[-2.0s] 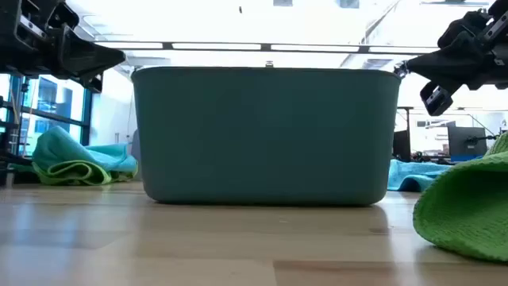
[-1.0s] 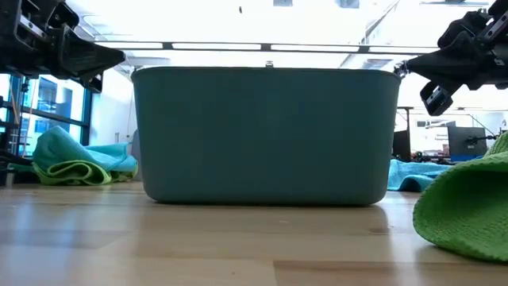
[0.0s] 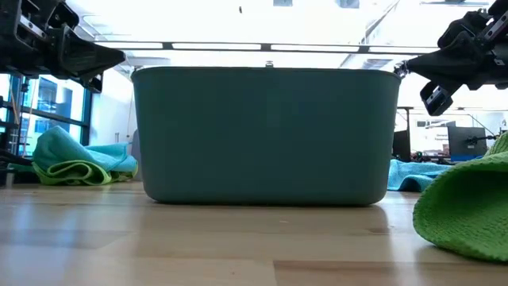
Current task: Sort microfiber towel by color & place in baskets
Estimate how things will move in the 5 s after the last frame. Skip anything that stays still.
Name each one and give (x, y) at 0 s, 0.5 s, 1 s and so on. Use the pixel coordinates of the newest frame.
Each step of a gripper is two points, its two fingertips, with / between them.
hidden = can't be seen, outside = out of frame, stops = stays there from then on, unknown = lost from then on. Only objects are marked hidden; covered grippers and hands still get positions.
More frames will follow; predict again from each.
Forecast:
light blue microfiber towel: (406, 175) (406, 175) (406, 175) (406, 175) (406, 175) (407, 173) (410, 167) (412, 160) (357, 95) (288, 53) (260, 63)
robot's right gripper: (407, 65)/(407, 65) (407, 65)/(407, 65) (405, 17)/(405, 17) (382, 28)/(382, 30) (368, 114)/(390, 120) (379, 161)/(410, 163) (390, 174)/(406, 175) (385, 140)/(385, 140) (340, 20)/(340, 20) outside outside

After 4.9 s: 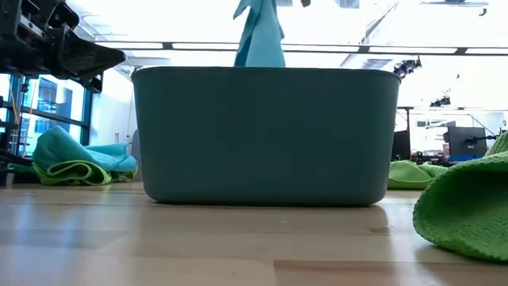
light blue microfiber towel: (260, 57) (259, 87) (272, 113) (276, 114) hidden hidden hidden hidden hidden hidden hidden
robot's left gripper: (126, 46)/(126, 46) (126, 46)/(126, 46) (126, 45)/(126, 45) (126, 46)/(126, 46) (126, 46)/(126, 46) (126, 46)/(126, 46) (126, 46)/(126, 46) (126, 46)/(126, 46) (126, 46)/(126, 46) (126, 45)/(126, 45) (126, 18)/(126, 18)
robot's right gripper: outside (259, 19)/(259, 19) (289, 47)/(289, 47) (262, 51)/(262, 51) (245, 112)/(245, 112) (254, 154)/(254, 154) (255, 156)/(259, 158) (257, 143)/(265, 147) (253, 96)/(261, 104) (311, 83)/(322, 95) (318, 30)/(329, 56)

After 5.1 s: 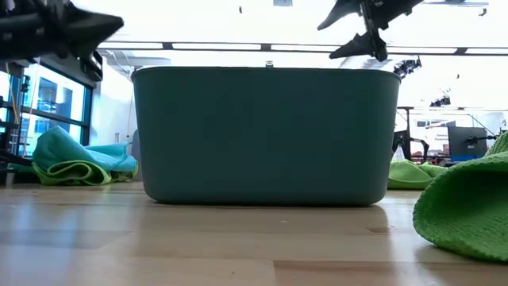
turquoise microfiber towel: (76, 153) (76, 153) (76, 153) (76, 153) (76, 153) (76, 154) (79, 138) (88, 109) (115, 43) (225, 44) (264, 70)
robot's left gripper: (127, 10)/(127, 10) outside (95, 58)/(110, 54) (65, 104)/(86, 108) (59, 116)/(83, 122) (46, 129)/(73, 136) (60, 133)/(62, 133) (105, 42)/(105, 42) outside outside (265, 37)/(265, 37)
robot's right gripper: (318, 31)/(329, 57) (318, 36)/(329, 60) (320, 40)/(330, 61) (330, 55)/(340, 73) (330, 55)/(339, 72) (330, 56)/(340, 73) (330, 56)/(340, 73) (328, 53)/(338, 70) (322, 41)/(332, 61) outside/(343, 24) outside/(349, 11)

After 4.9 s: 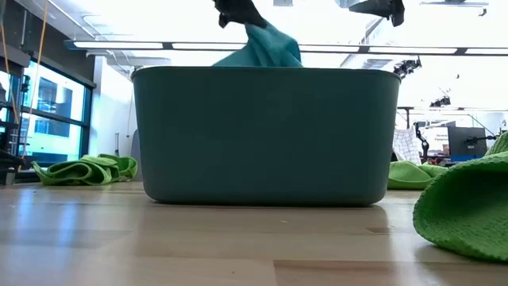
robot's left gripper: (266, 23)/(266, 23) (255, 81)/(255, 81) (278, 104)/(278, 104) (270, 138)/(270, 138) (258, 163)/(258, 163) (259, 156)/(262, 155) (260, 122)/(264, 116) (279, 89)/(283, 78) (304, 95)/(312, 74) (325, 75)/(333, 48) (298, 57)/(303, 32)

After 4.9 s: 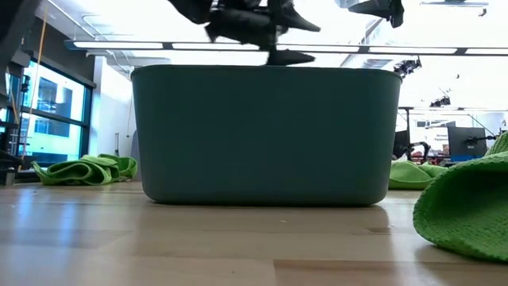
turquoise microfiber towel: hidden (255, 94) (257, 90) (257, 89) (261, 88) (267, 87) (270, 86) hidden hidden hidden hidden
robot's left gripper: (313, 53)/(319, 27) (289, 26)/outside (294, 4)/outside (294, 4)/outside (294, 3)/outside (287, 11)/outside outside outside stops
robot's right gripper: outside/(348, 11) outside/(335, 27) (281, 43)/(293, 63) (259, 52)/(271, 71) (263, 63)/(265, 65) (277, 56)/(277, 56) (274, 59)/(274, 59) (248, 108)/(248, 108) (257, 154)/(257, 154) (259, 165)/(262, 166) (250, 123)/(257, 129)

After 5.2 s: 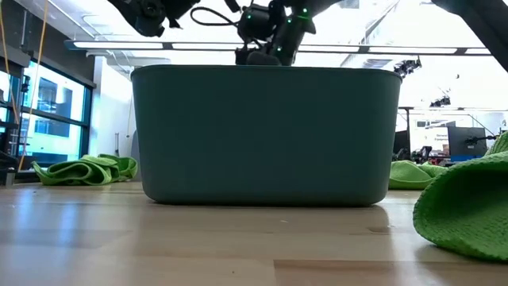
green microfiber towel: (87, 171) (87, 171) (87, 171) (87, 171) (87, 171) (87, 171) (84, 171) (86, 171) (128, 135) (193, 74) (259, 13)
robot's left gripper: outside outside (267, 10)/outside (203, 54)/(212, 34) (106, 97)/(122, 99) (85, 138)/(109, 142) (71, 159)/(97, 162) (73, 173)/(90, 174) (95, 125)/(95, 124) outside outside
robot's right gripper: (252, 112)/(257, 118) (309, 114)/(312, 121) (353, 59)/(360, 77) (346, 27)/(350, 49) (338, 41)/(343, 63) (335, 45)/(341, 67) (335, 46)/(341, 67) (335, 46)/(341, 67) (334, 44)/(341, 67) (330, 31)/(335, 55) outside/(335, 21)

